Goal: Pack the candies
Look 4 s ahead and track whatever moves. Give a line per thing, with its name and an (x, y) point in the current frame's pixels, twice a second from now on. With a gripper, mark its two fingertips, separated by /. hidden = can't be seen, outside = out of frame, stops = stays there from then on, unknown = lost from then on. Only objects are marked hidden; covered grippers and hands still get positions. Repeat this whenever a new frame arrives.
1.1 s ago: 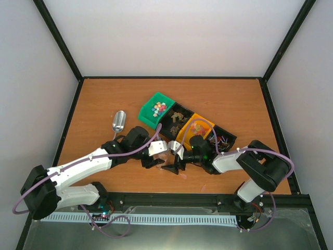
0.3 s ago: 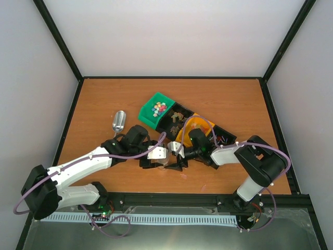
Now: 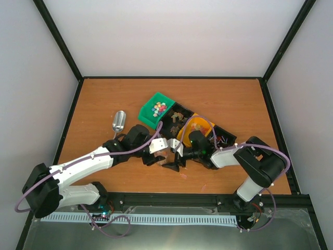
robot's left gripper: (161, 145)/(165, 158) (161, 148)/(164, 162) (164, 148)/(165, 162) (162, 145)/(166, 157) (162, 148)/(162, 162) (162, 149)/(162, 163) (159, 146)/(159, 160) (156, 144)/(157, 165) (149, 108)/(160, 125)
robot's right gripper: (162, 165)/(164, 147) (160, 164)/(161, 153) (166, 165)/(165, 147) (161, 162)/(163, 149) (161, 163)/(162, 151) (164, 166)/(164, 146) (170, 164)/(172, 144) (173, 154)/(177, 133) (174, 111)/(188, 93)

